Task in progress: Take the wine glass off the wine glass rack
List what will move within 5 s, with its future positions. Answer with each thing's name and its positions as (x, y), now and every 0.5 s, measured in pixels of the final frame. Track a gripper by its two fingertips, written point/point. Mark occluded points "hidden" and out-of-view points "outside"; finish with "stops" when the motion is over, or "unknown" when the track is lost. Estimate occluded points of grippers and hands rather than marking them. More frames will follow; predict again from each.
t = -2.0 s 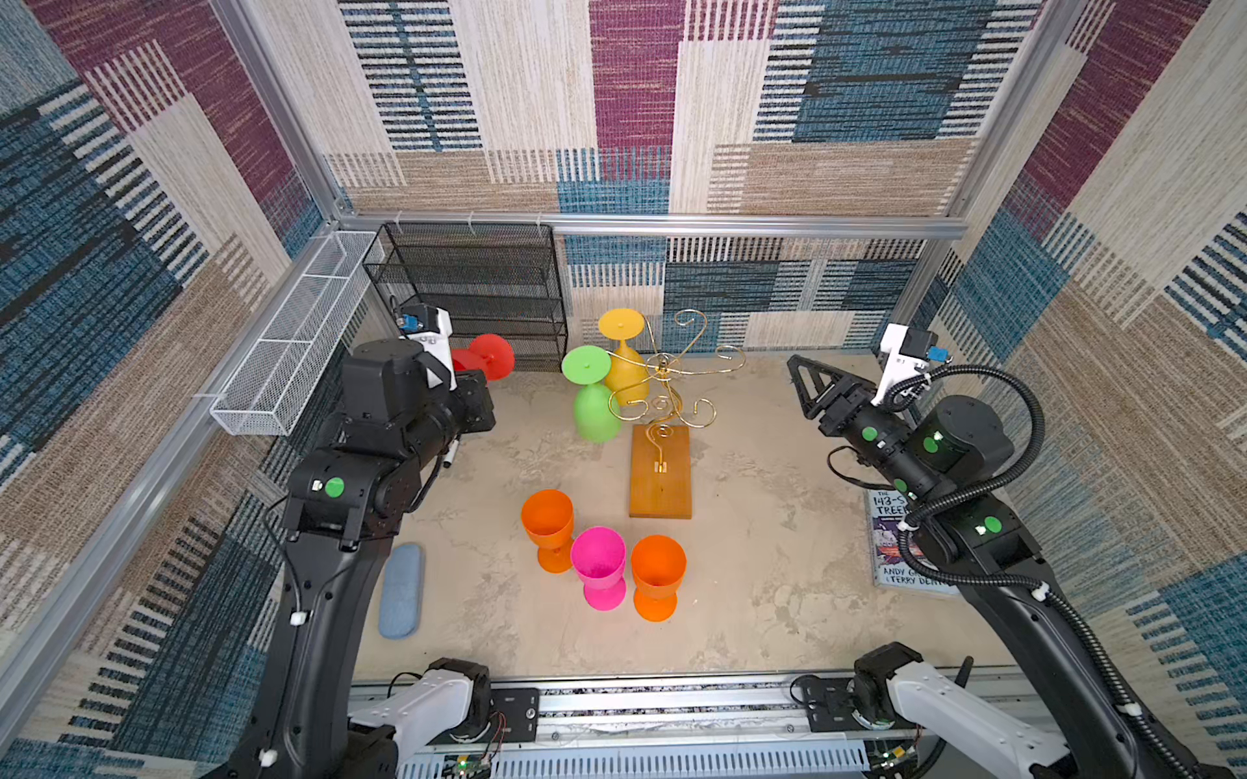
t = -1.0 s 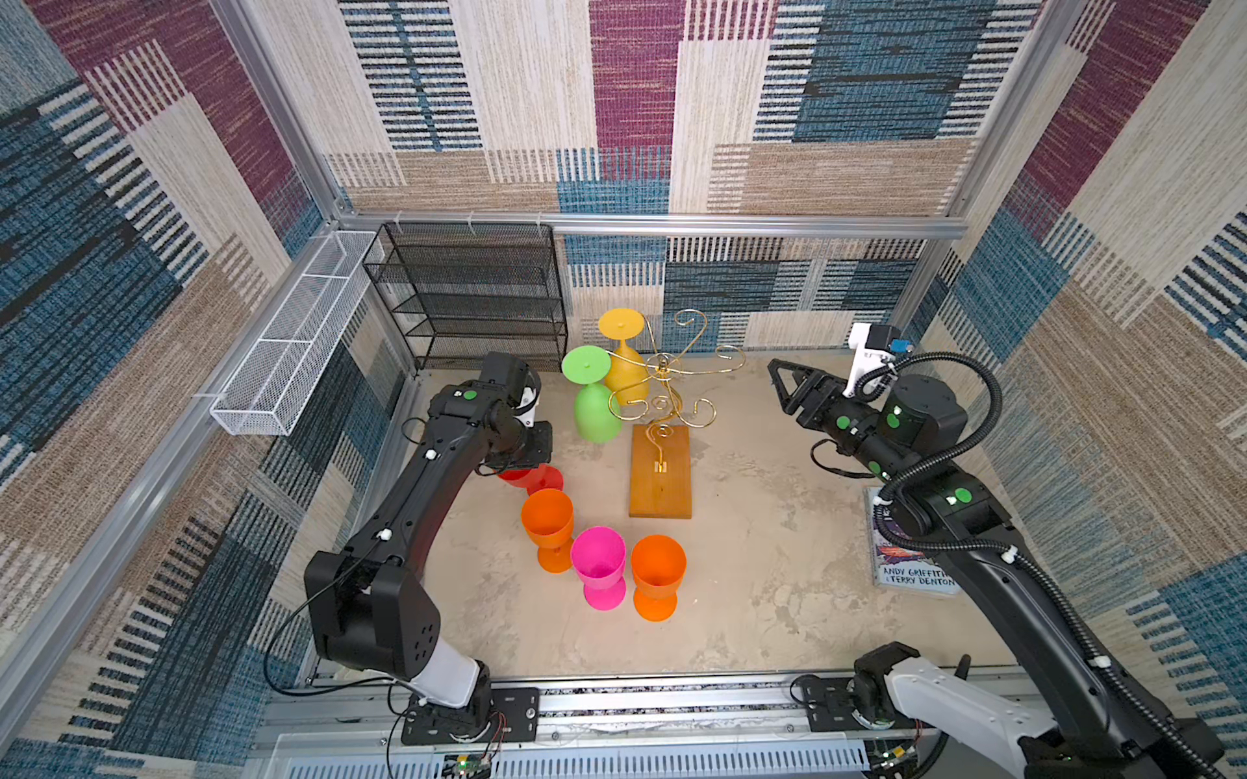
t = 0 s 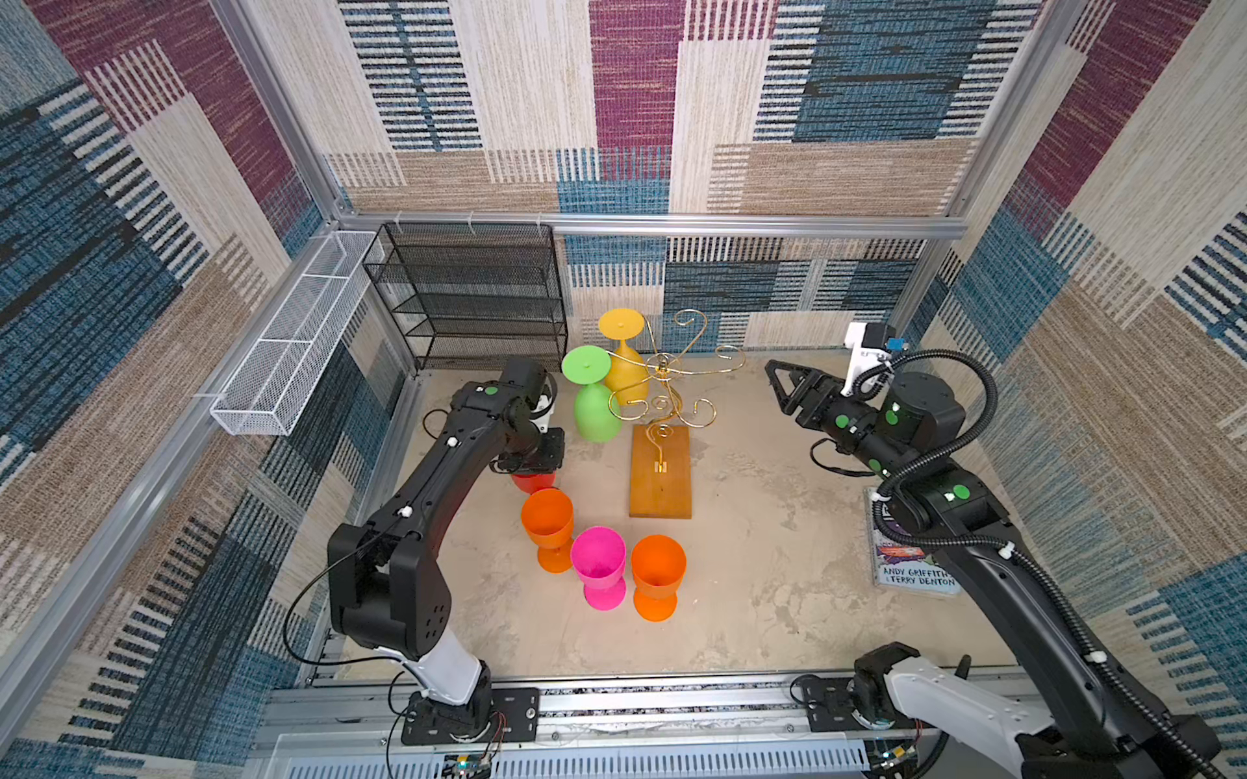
robot's left gripper: (548, 468)/(557, 468) (540, 462)/(559, 461) (524, 427)/(544, 424) (552, 377)/(556, 364) (551, 373)/(557, 360) (557, 380)/(564, 366) (568, 379)/(574, 367) (573, 373)/(576, 367) (574, 368)/(574, 367) (573, 359)/(574, 358) (579, 351)/(580, 349)

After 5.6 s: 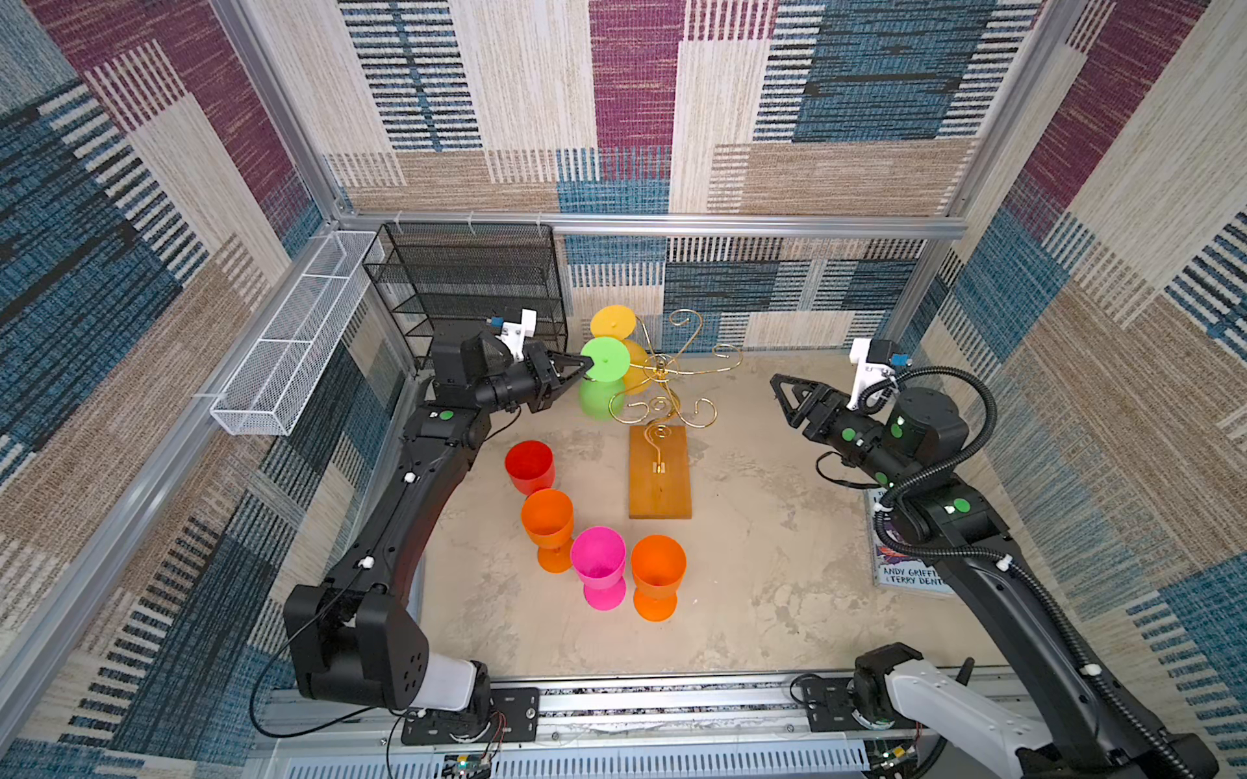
green plastic wine glass: (604, 378) (606, 379) (610, 384) (603, 398) (569, 390) (584, 352) (644, 310) (689, 312) (719, 322) (734, 324) (740, 328)
robot's left gripper: (591, 363)/(592, 362) (593, 365)/(594, 364) (597, 369)/(597, 368) (593, 382)/(594, 381) (552, 401)/(553, 400) (531, 343)/(531, 343) (609, 310)/(608, 309) (640, 303)/(638, 302) (660, 310)/(658, 309) (678, 314)/(676, 313) (685, 315)/(683, 314)
robot's right gripper: (774, 378)/(793, 386) (774, 380)/(793, 388) (774, 381)/(793, 389) (775, 381)/(794, 389) (775, 380)/(794, 388) (768, 376)/(785, 383) (756, 370)/(762, 365) (772, 363)/(760, 364) (778, 355)/(764, 354) (783, 354)/(770, 347) (784, 353)/(773, 347)

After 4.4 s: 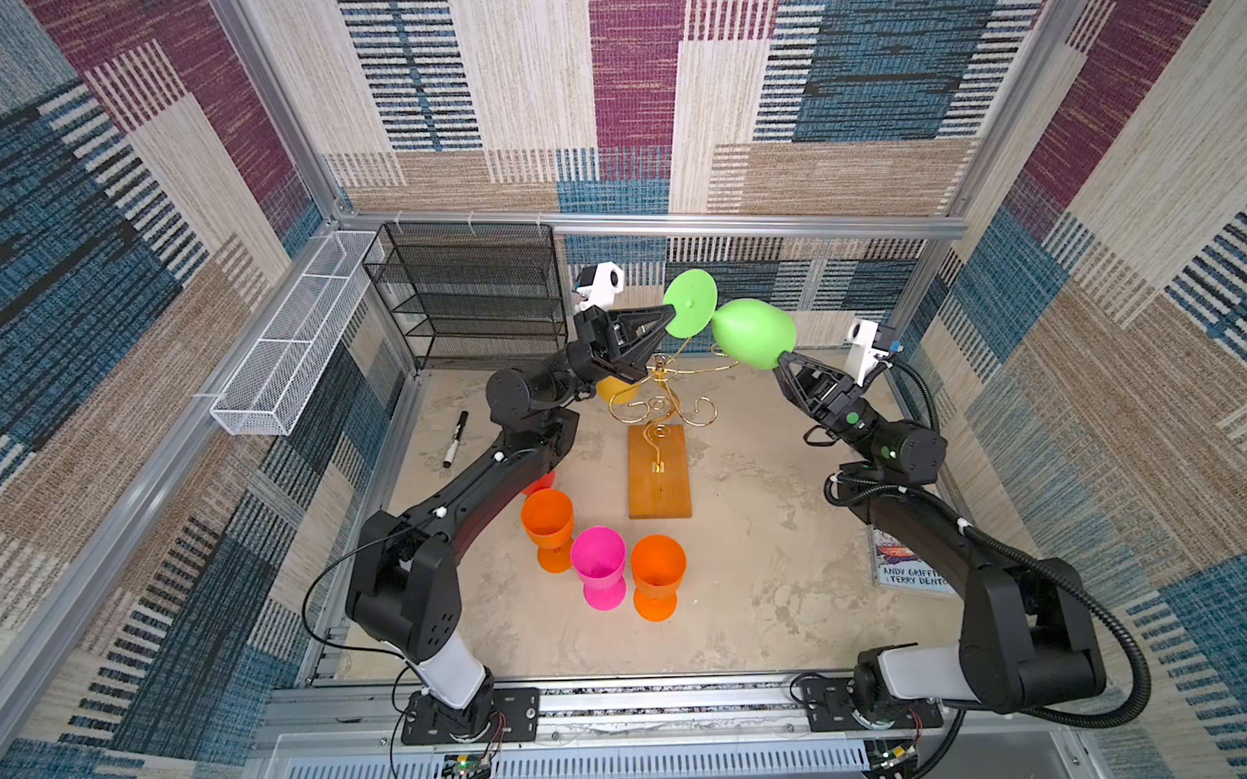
green plastic wine glass: (733, 323) (740, 327) (738, 329) (745, 330) (757, 330) (785, 341) (837, 374) (801, 471) (749, 541) (733, 550) (723, 548)
robot's left gripper: (674, 312)/(672, 311) (686, 316)/(684, 315) (681, 311)/(679, 309) (678, 307)/(676, 305) (681, 315)/(679, 313) (687, 313)/(676, 306) (686, 323)/(679, 319) (604, 334)/(620, 339) (588, 346)/(608, 351) stops
robot's right gripper: (783, 356)/(770, 349) (784, 352)/(773, 345) (783, 354)/(780, 352) (787, 350)/(785, 350) (793, 350)/(793, 349) (846, 330)/(845, 329) (887, 327)/(888, 327) (808, 469)/(809, 469) (735, 540)/(737, 540) (714, 539)/(715, 539) (701, 538)/(714, 534)

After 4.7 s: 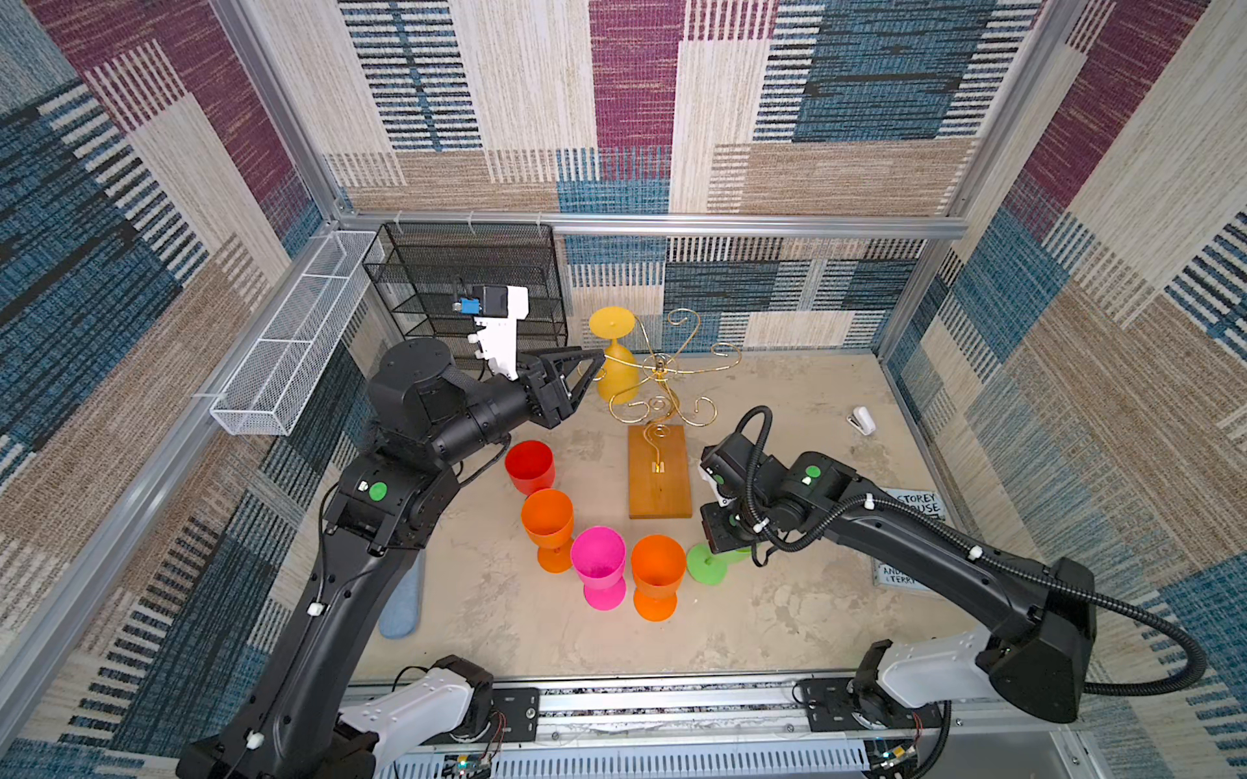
yellow plastic wine glass: (616, 356) (616, 356) (616, 356) (616, 356) (616, 356) (614, 356) (613, 349) (614, 335) (622, 329) (629, 334) (631, 343)
robot's left gripper: (582, 351)/(602, 355) (580, 349)/(599, 352) (562, 323)/(574, 314) (571, 317)/(579, 304) (591, 324)/(598, 312) (596, 323)/(600, 316) (600, 318)/(600, 317) (595, 306)/(596, 305) (602, 302)/(602, 301) (617, 305)/(617, 304) (617, 315)/(617, 314)
robot's right gripper: (709, 537)/(713, 536) (700, 531)/(714, 528) (734, 499)/(755, 497) (801, 474)/(825, 479) stops

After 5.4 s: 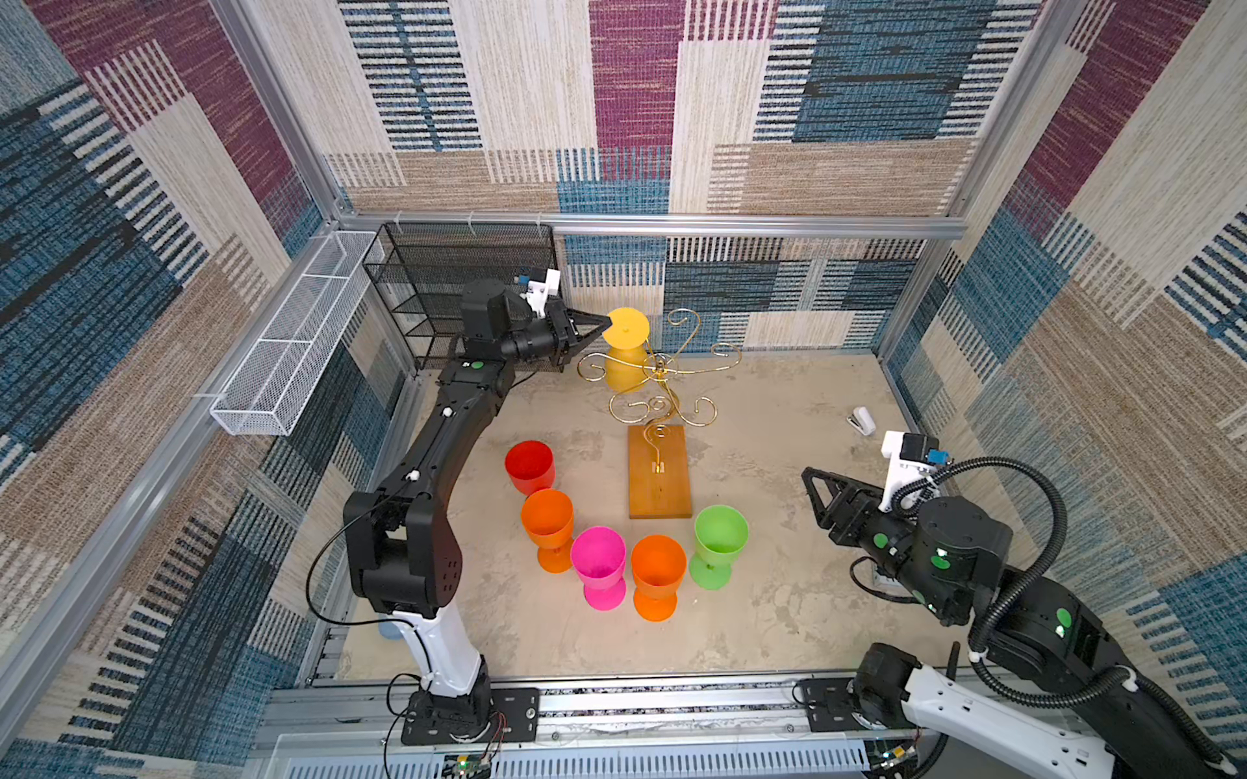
yellow plastic wine glass: (625, 349) (586, 329) (540, 292) (608, 257) (666, 277) (687, 288) (703, 296) (718, 310) (752, 353) (787, 396) (806, 439)
robot's left gripper: (610, 322)/(610, 321) (559, 322)/(560, 321) (513, 281)/(513, 280) (550, 248)/(549, 248) (595, 263)/(593, 262) (619, 272)/(617, 271) (626, 273)/(624, 272) (630, 266)/(628, 265) (653, 283)/(631, 271) (662, 292)/(646, 284) (657, 311)/(653, 309)
robot's right gripper: (802, 472)/(824, 477) (796, 470)/(818, 475) (753, 436)/(775, 436) (735, 350)/(748, 338) (742, 327)/(742, 310) (741, 330)/(737, 312) (743, 330)/(741, 319) (748, 335)/(747, 334) (766, 316)/(766, 315) (845, 302)/(846, 302) (799, 450)/(800, 450)

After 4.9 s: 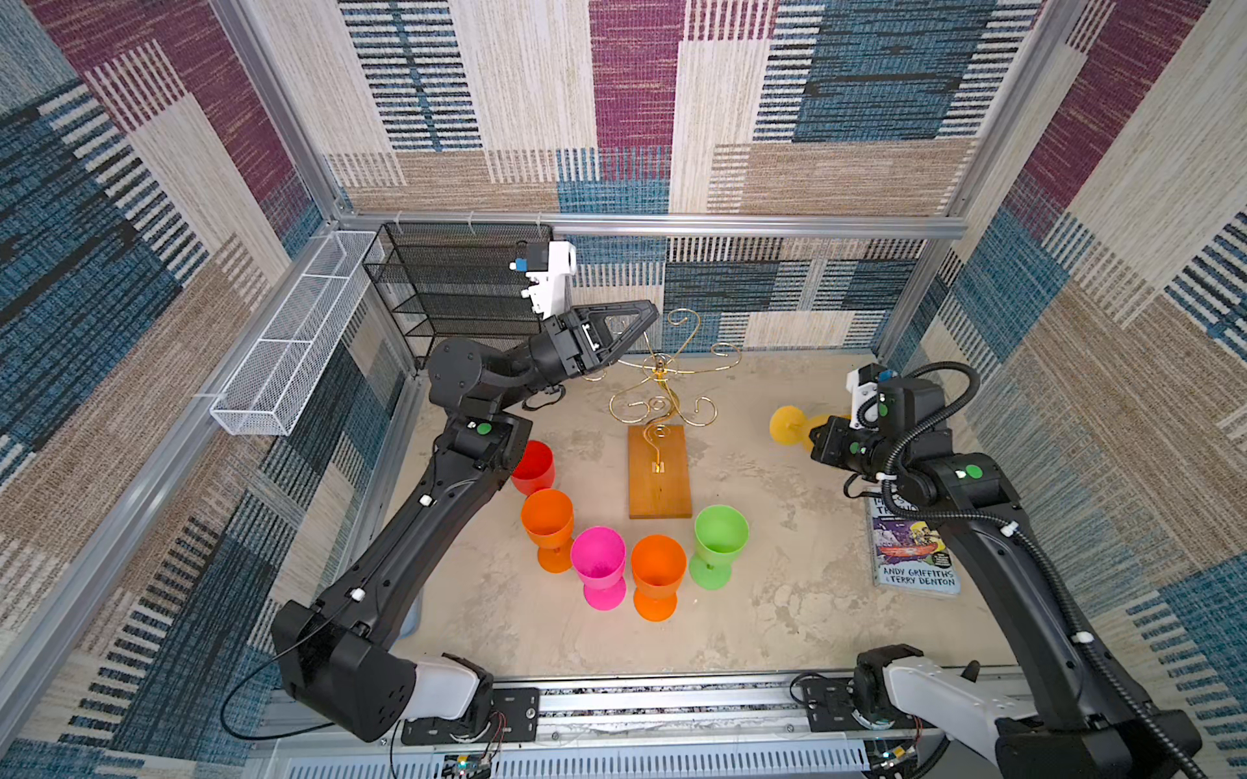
red plastic wine glass: (530, 469) (530, 469) (530, 469) (530, 469) (530, 469) (530, 469) (530, 469) (530, 469) (530, 469) (573, 510) (578, 511)
yellow plastic wine glass: (814, 430) (774, 474) (755, 477) (749, 472) (744, 468) (725, 460) stops
robot's left gripper: (656, 309)/(651, 307) (657, 316)/(654, 312) (651, 321)/(648, 318) (637, 320)/(633, 317) (636, 322)/(630, 319) (634, 323)/(628, 320) (631, 323)/(625, 320) (518, 331)/(538, 326) (451, 427)/(497, 418) (449, 460)/(494, 455) (457, 469)/(501, 464)
robot's right gripper: (811, 433)/(813, 434) (757, 482)/(758, 482) (741, 474)/(742, 474) (728, 468)/(738, 468) (728, 460)/(739, 460) (728, 450)/(740, 450) (733, 448)/(745, 448) (797, 428)/(813, 431) (823, 406)/(856, 418) stops

